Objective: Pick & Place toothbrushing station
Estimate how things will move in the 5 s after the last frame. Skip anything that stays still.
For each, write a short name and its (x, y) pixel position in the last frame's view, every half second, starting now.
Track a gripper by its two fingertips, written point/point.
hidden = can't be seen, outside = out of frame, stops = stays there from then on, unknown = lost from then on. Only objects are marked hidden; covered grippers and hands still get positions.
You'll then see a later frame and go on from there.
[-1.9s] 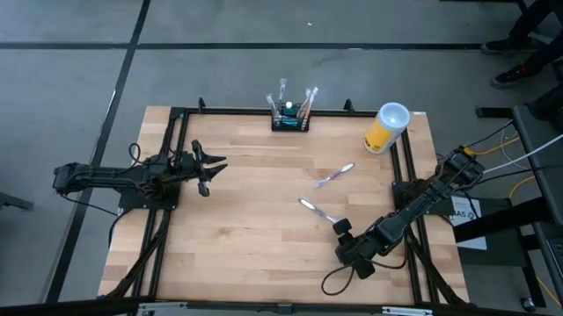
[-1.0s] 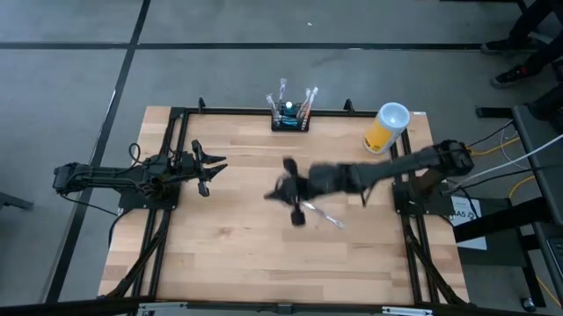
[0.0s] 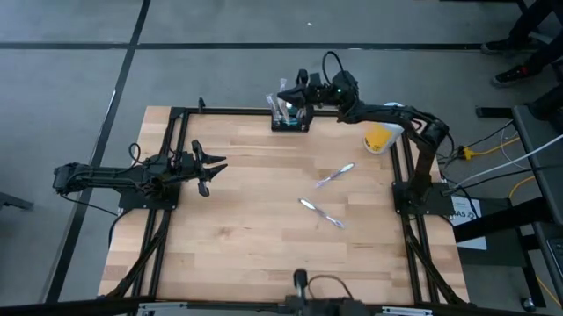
pale orange wrapped toothbrush: (283, 108) (297, 99) (301, 108) stops
robot's right gripper: (278, 93)/(278, 93) (291, 77)/(291, 77) (296, 90)/(296, 90) (305, 100)/(306, 98) (304, 101)/(304, 97) (296, 78)/(294, 72) (252, 137)/(250, 128) (289, 151)/(301, 147) (320, 171)/(328, 175) (319, 176)/(324, 178) (313, 182)/(318, 184)

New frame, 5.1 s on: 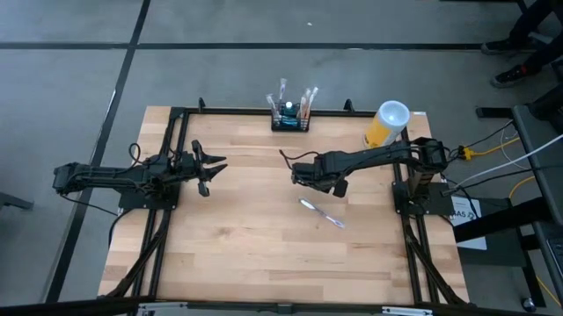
robot's right gripper: (312, 184)/(318, 186) (315, 187)/(320, 189) (312, 187)/(317, 189) (308, 187)/(313, 189) (293, 188)/(297, 184) (318, 182)/(318, 176) (319, 185)/(316, 180) (317, 186)/(315, 181) (312, 183)/(311, 182) (299, 178)/(299, 178) (263, 122)/(263, 122)

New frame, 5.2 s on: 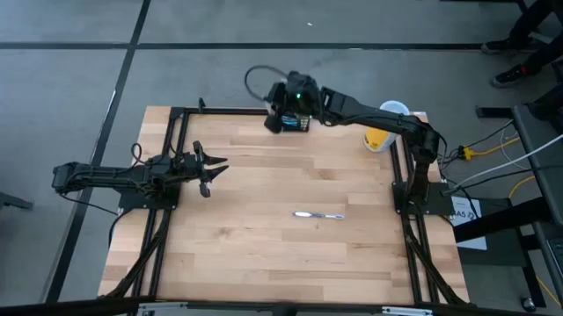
robot's right gripper: (265, 99)/(265, 99) (268, 73)/(268, 73) (269, 73)/(269, 73) (271, 69)/(271, 69) (272, 61)/(272, 61) (272, 66)/(272, 66) (269, 70)/(269, 70) (272, 83)/(272, 83) (272, 90)/(273, 89) (274, 93)/(276, 90) (293, 179)/(293, 174)

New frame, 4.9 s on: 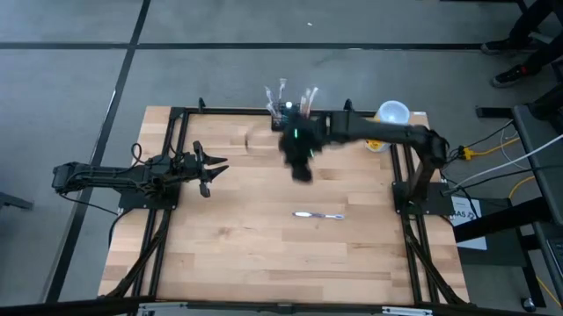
robot's right gripper: (284, 161)/(284, 156) (315, 213)/(314, 208) (348, 222)/(348, 217) (350, 223)/(350, 218) (347, 218)/(347, 214) (346, 215)/(345, 211) (348, 220)/(348, 216) (352, 229)/(351, 224) (347, 226)/(346, 222) (346, 228)/(346, 224) (347, 230)/(347, 229)

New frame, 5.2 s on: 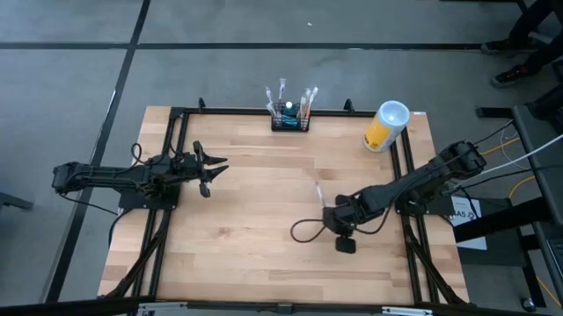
purple and white toothbrush: (324, 205) (274, 155) (274, 110) hidden hidden hidden hidden hidden hidden hidden hidden
robot's right gripper: (337, 233)/(337, 232) (266, 186)/(266, 186) (268, 114)/(268, 114) (272, 100)/(272, 100) (271, 94)/(271, 94) (261, 94)/(261, 94) (258, 93)/(258, 93) (258, 94)/(258, 94) (259, 96)/(258, 98) (261, 98)/(258, 104) (257, 101)/(252, 102)

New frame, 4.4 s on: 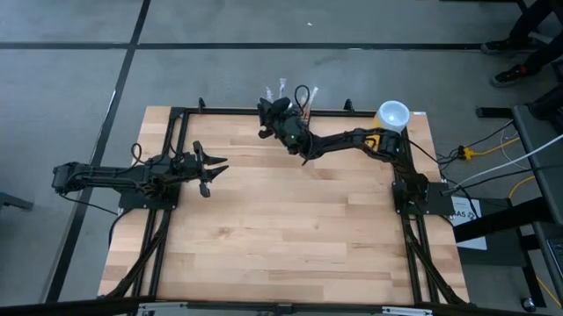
robot's right gripper: (261, 98)/(259, 103) (261, 97)/(256, 99) (261, 130)/(258, 123) (331, 151)/(332, 140) (347, 168)/(347, 157) (341, 183)/(340, 175) (349, 187)/(349, 178) (353, 187)/(352, 178) stops

